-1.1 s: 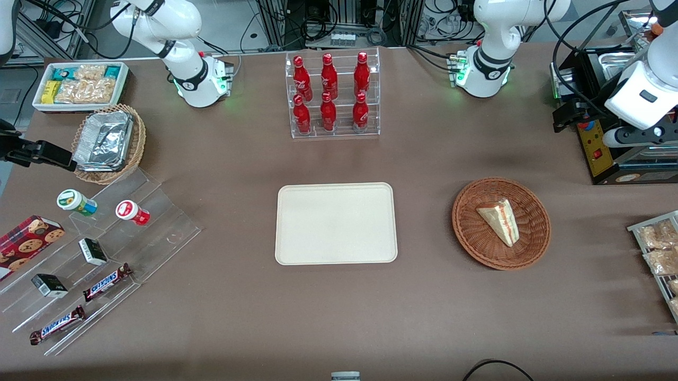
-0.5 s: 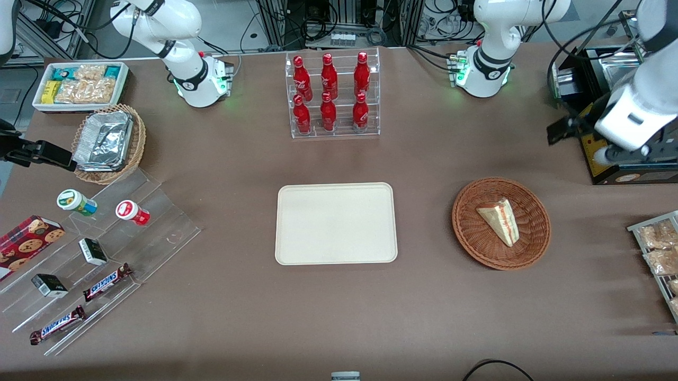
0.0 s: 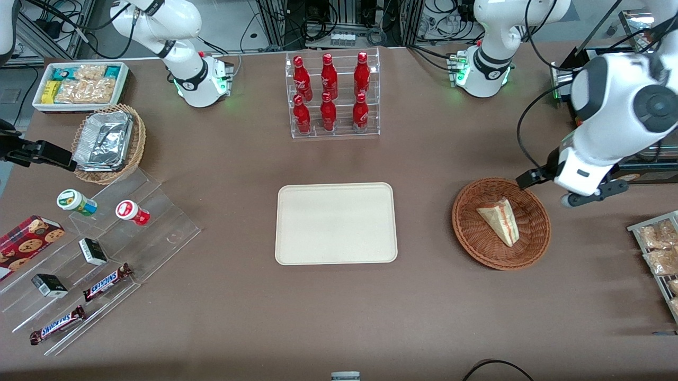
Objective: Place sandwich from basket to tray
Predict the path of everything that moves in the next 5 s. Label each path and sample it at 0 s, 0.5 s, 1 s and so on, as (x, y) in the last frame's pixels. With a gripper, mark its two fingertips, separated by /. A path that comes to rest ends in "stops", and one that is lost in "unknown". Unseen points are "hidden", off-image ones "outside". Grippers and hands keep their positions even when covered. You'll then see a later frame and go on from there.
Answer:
triangular sandwich: (500, 221) (500, 221) (500, 221) (501, 221) (497, 220) (445, 222) (391, 226) (361, 226) stops
gripper: (521, 187)/(553, 177) (497, 209)/(522, 195) (488, 218)/(512, 204) (493, 215)/(505, 209) (499, 208)/(505, 206) (442, 203)/(448, 202) (388, 211)/(393, 211) (358, 213)/(363, 214) (358, 213)/(363, 214) (347, 212)/(371, 214) (353, 222)/(382, 223)

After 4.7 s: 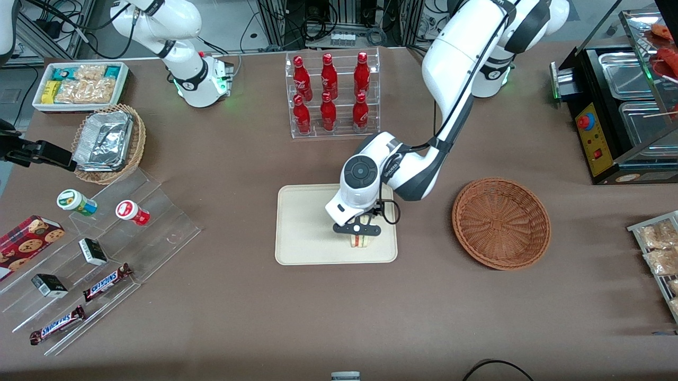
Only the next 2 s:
gripper: (344, 214)/(372, 215) (376, 234)/(406, 232) (449, 246)/(483, 243) (484, 239)/(519, 235) (536, 177)/(578, 176)

